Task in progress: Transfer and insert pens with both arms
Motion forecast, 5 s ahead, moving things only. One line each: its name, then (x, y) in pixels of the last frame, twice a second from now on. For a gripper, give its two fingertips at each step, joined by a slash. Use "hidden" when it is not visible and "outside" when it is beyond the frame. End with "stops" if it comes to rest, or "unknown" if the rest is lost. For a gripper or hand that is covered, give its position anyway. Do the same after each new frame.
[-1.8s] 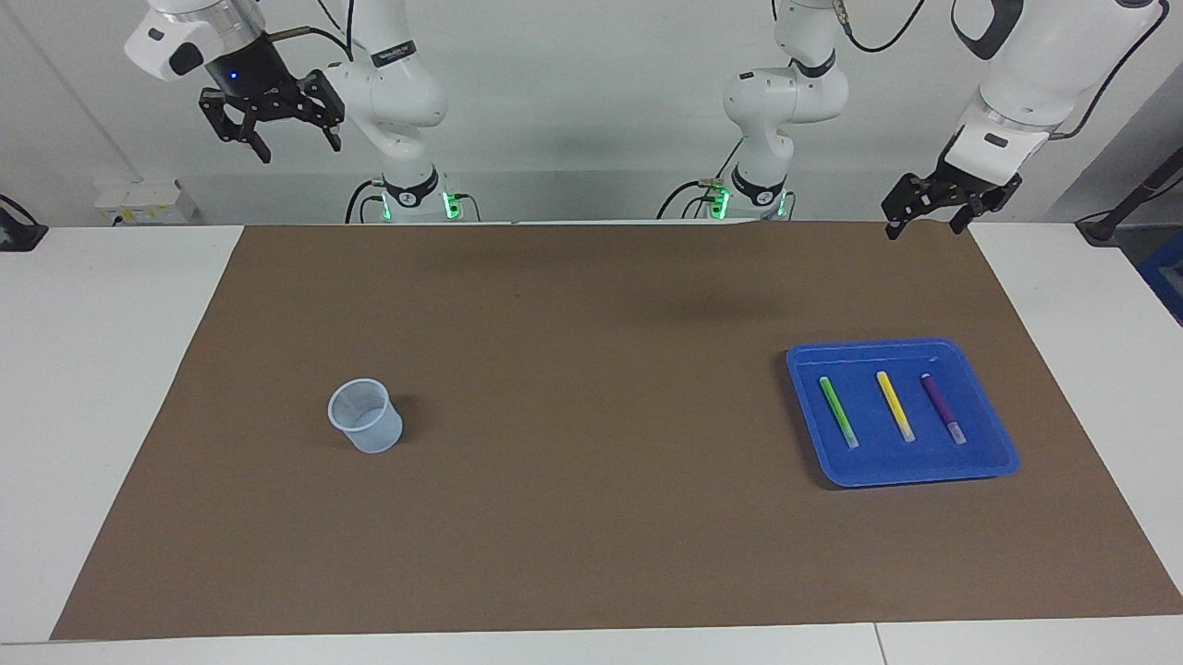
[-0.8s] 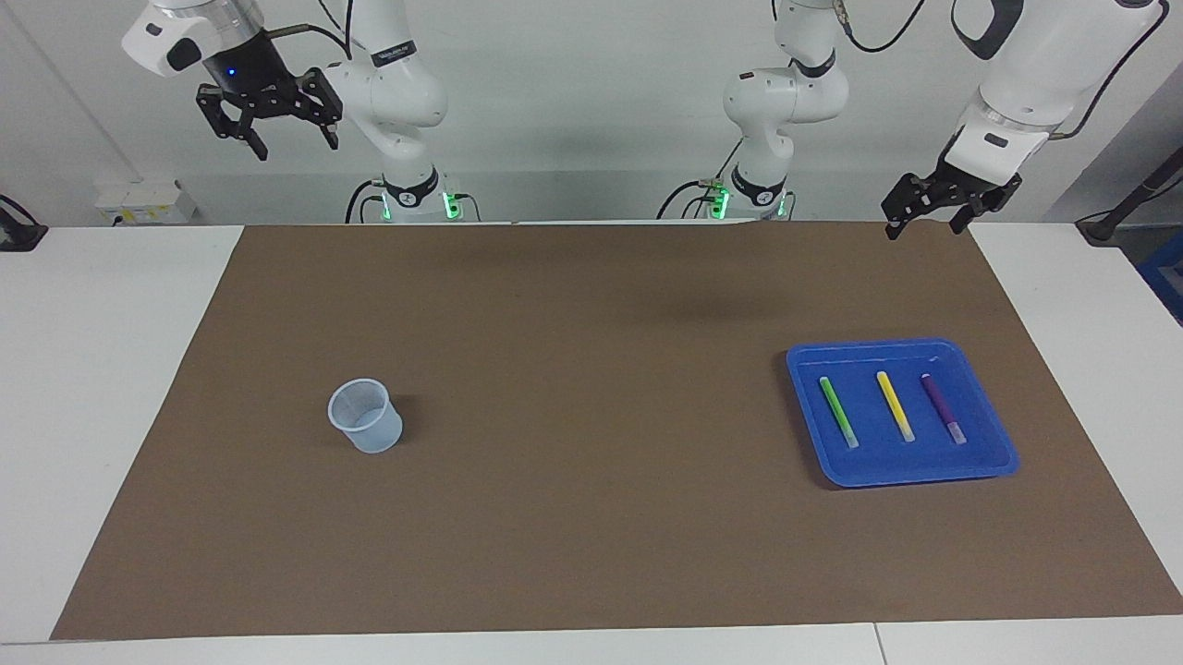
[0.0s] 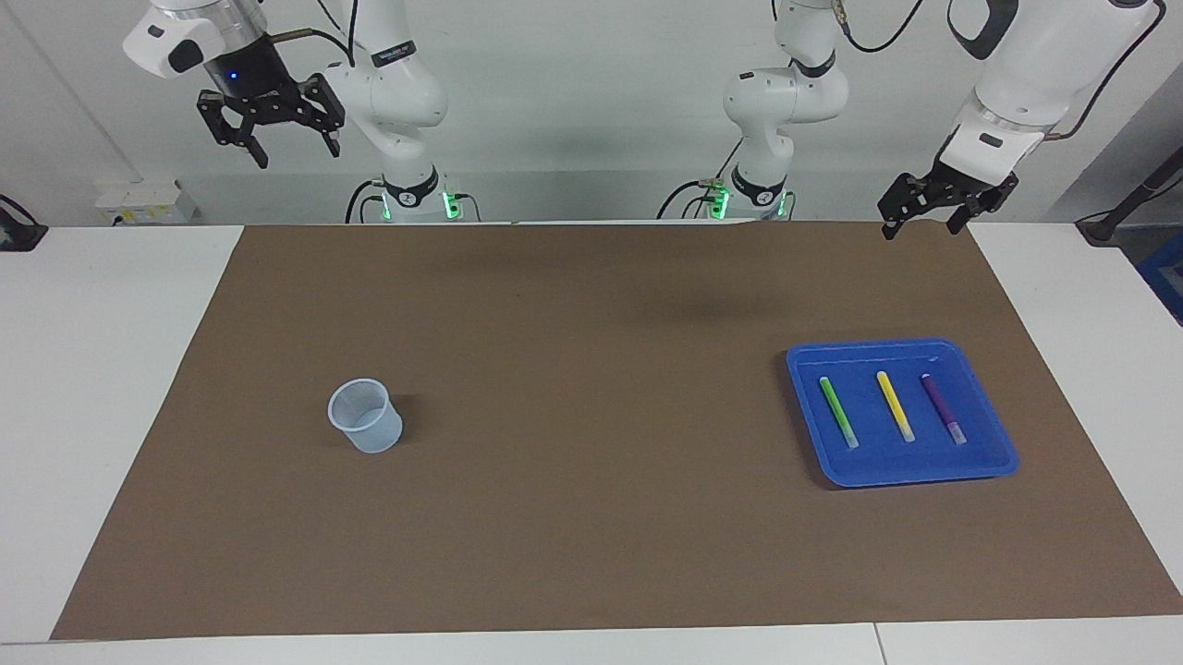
robot's left gripper: (891, 234)/(951, 229) (891, 234)/(951, 229) (891, 234)/(951, 229) (890, 237)/(951, 232) (871, 241)/(932, 238) (869, 241)/(930, 241) (875, 255)/(927, 252) (884, 296)/(931, 290) (888, 350)/(932, 342) (886, 399)/(927, 391) (859, 434)/(894, 424)
robot's right gripper: (268, 163)/(335, 153) (286, 195)/(351, 181) (289, 222)/(354, 207) (295, 221)/(361, 205) (293, 224)/(359, 208) (294, 227)/(361, 211) (301, 231)/(366, 213) (309, 246)/(374, 226) (345, 266)/(408, 243) (357, 267)/(418, 243) (383, 269)/(442, 249)

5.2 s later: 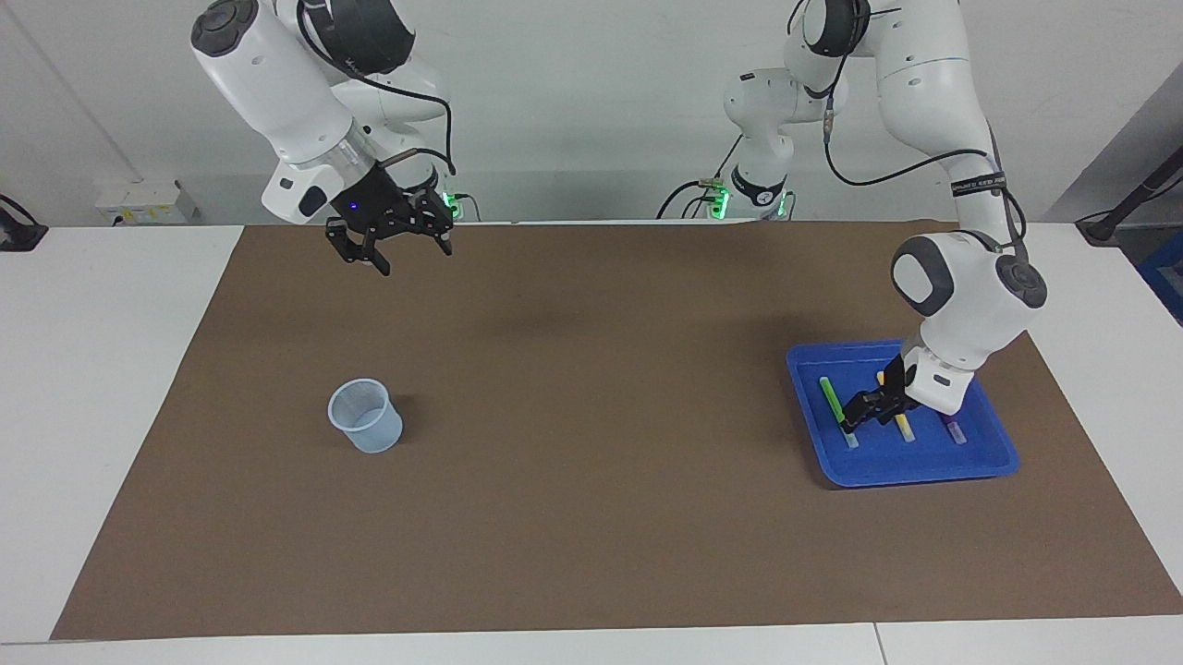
green pen: (839, 412) (839, 412) (839, 412) (842, 411) (848, 401) (829, 380) (780, 365) (715, 356) (667, 349) (642, 342) (634, 338)
robot's left gripper: (848, 432)/(881, 423) (835, 426)/(857, 420) (836, 424)/(850, 420) (837, 423)/(844, 421) (870, 420)/(879, 418) (860, 389)/(867, 386) (777, 378)/(779, 371) (724, 372)/(724, 364) (664, 361)/(663, 352) (646, 356)/(646, 347) (639, 351)/(639, 343)
robot's right gripper: (390, 270)/(447, 251) (406, 268)/(462, 253) (411, 267)/(466, 254) (425, 264)/(479, 253) (445, 264)/(495, 257) (469, 262)/(514, 260) (494, 259)/(535, 262) (537, 264)/(574, 269) (584, 295)/(622, 302) (576, 299)/(621, 296) (577, 310)/(625, 304)

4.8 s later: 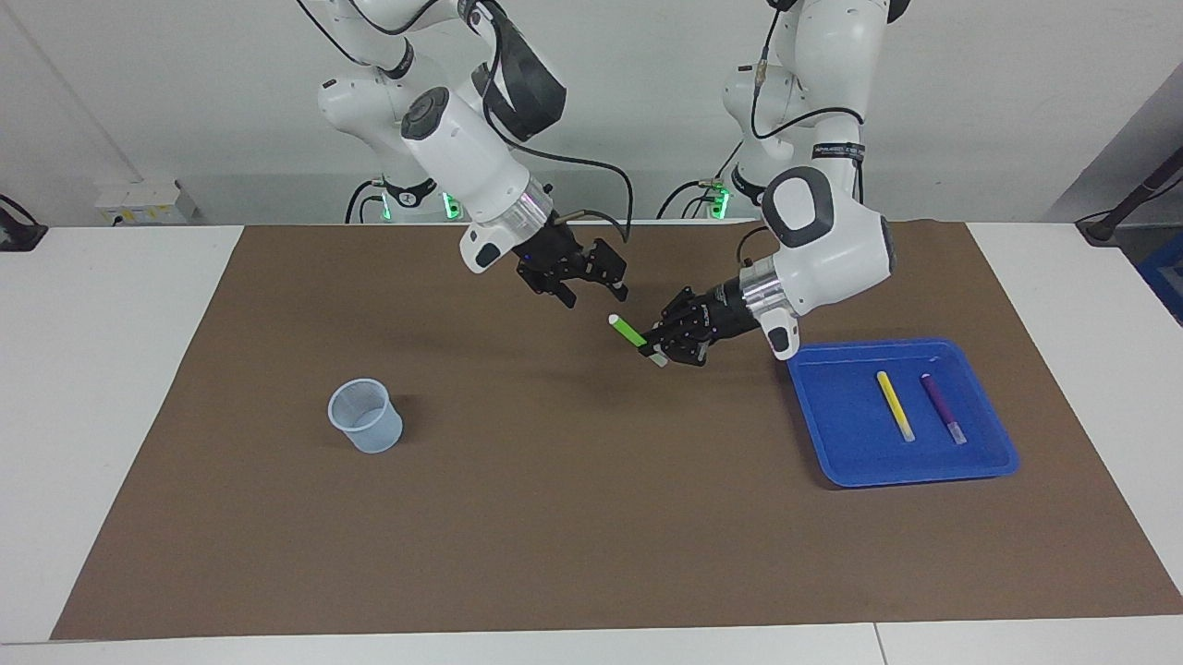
green pen: (638, 340) (626, 334) (621, 332) (619, 332) (619, 332) (618, 334) (575, 344) (461, 354) (378, 361) (355, 379) (353, 400)
robot's left gripper: (643, 353)/(642, 345) (630, 347)/(630, 339) (625, 344)/(625, 336) (625, 344)/(626, 336) (624, 344)/(625, 336) (624, 351)/(624, 329) (650, 359)/(656, 319) (695, 359)/(719, 334) (785, 366)/(827, 353) (860, 381)/(909, 376) (908, 414)/(955, 411)
robot's right gripper: (576, 303)/(623, 297) (581, 319)/(627, 313) (594, 324)/(621, 320) (598, 325)/(619, 323) (605, 324)/(615, 323) (604, 325)/(614, 324) (566, 335)/(577, 334) (454, 344)/(465, 342) (361, 354)/(374, 351) (330, 367)/(343, 364) (336, 389)/(348, 386)

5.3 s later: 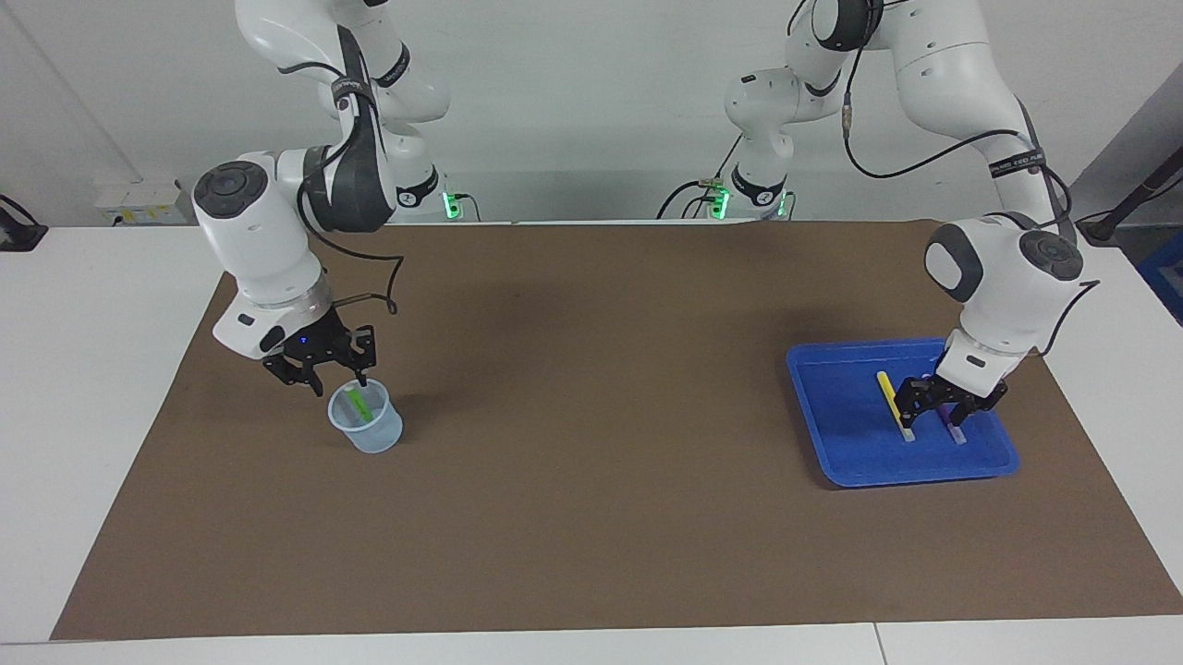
yellow pen: (895, 406) (895, 406) (895, 406) (895, 406) (895, 406) (896, 406) (899, 401) (886, 382) (838, 353) (760, 329) (726, 331)
robot's left gripper: (907, 425)/(953, 423) (896, 424)/(938, 422) (892, 420)/(927, 418) (890, 416)/(917, 414) (888, 415)/(911, 414) (893, 416)/(904, 415) (895, 413)/(904, 413) (904, 399)/(914, 399) (834, 358)/(841, 357) (749, 339)/(753, 333) (730, 346)/(733, 339)
robot's right gripper: (323, 391)/(362, 383) (321, 365)/(382, 351) (356, 335)/(413, 320) (379, 329)/(436, 314) (389, 327)/(445, 312) (430, 314)/(485, 303) (443, 310)/(495, 300) (469, 303)/(519, 298) (485, 298)/(532, 298) (533, 294)/(577, 299) (593, 293)/(636, 298)

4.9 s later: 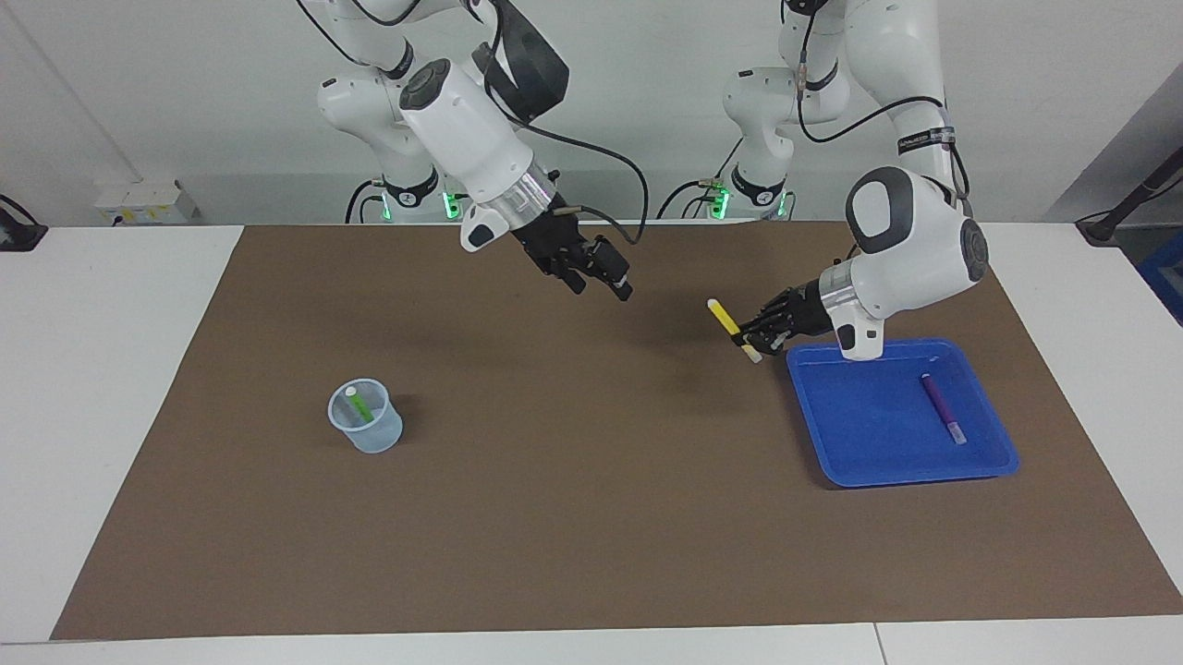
yellow pen: (734, 331) (699, 332) (675, 329) (661, 325) (658, 325) (659, 324) (660, 323) (621, 332) (557, 345) (492, 358) (425, 369)
robot's left gripper: (736, 343)/(739, 336) (702, 345)/(702, 336) (680, 341)/(680, 332) (665, 336)/(665, 327) (663, 336)/(664, 327) (664, 336)/(664, 327) (665, 337)/(665, 327) (659, 337)/(660, 327) (670, 352)/(672, 307) (705, 352)/(725, 318) (776, 360)/(813, 346)
robot's right gripper: (583, 290)/(625, 296) (638, 296)/(684, 296) (645, 307)/(682, 305) (637, 318)/(669, 315) (639, 321)/(663, 319) (639, 322)/(659, 321) (644, 323)/(653, 323) (639, 323)/(648, 323) (561, 344)/(571, 343) (453, 353)/(465, 351) (354, 358)/(366, 355)

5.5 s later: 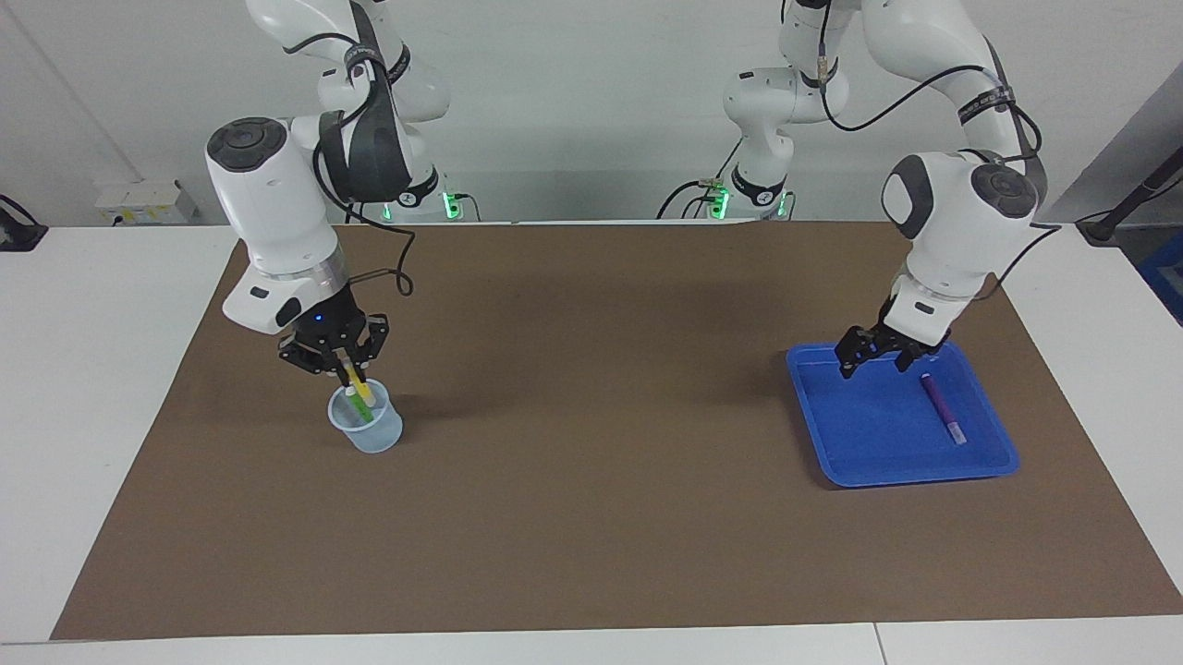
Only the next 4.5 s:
yellow pen: (357, 381) (364, 393) (375, 404) (364, 404) (355, 410) stops
robot's left gripper: (849, 376)/(900, 370) (898, 395)/(952, 394) (919, 403)/(968, 400) (924, 408)/(965, 402) (931, 417)/(969, 411) (937, 420)/(973, 413) (931, 419)/(960, 414) (930, 417)/(951, 414) stops
robot's right gripper: (348, 382)/(361, 379) (348, 389)/(363, 385) (322, 384)/(383, 370) (333, 353)/(397, 339) (380, 342)/(442, 330) (402, 337)/(462, 325) (404, 337)/(463, 324) (406, 334)/(465, 321) (409, 328)/(467, 315) (416, 326)/(474, 313)

